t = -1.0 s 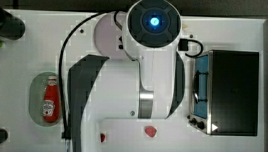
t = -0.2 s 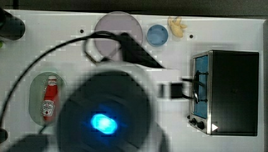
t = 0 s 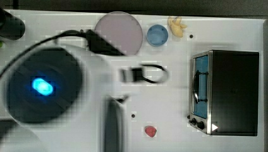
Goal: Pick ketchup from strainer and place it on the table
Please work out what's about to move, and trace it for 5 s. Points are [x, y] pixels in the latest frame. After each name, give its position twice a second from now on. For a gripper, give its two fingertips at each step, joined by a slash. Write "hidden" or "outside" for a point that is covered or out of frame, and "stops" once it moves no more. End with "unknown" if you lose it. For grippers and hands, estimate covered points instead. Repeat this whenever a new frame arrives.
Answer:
red ketchup bottle: hidden hidden [51, 100] [51, 100] [51, 100] [52, 99] [54, 97] [55, 98] [44, 96] [56, 79] [103, 59]
gripper: [120, 88]/[94, 69] [70, 102]/[46, 95] [37, 110]/[12, 108] [47, 111]/[25, 111] [59, 114]/[40, 114] [62, 111]/[43, 111] [57, 108]/[44, 108] [58, 111]/[44, 109] [44, 111]/[28, 107] [57, 93]/[40, 90] [103, 71]/[87, 64]

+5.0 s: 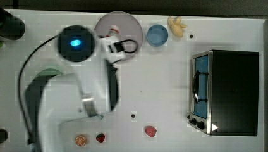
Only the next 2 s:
gripper: [107, 70]/[91, 63] [148, 72]/[133, 64] [156, 87]/[144, 79] [148, 92]/[136, 85] [151, 94]/[135, 85]

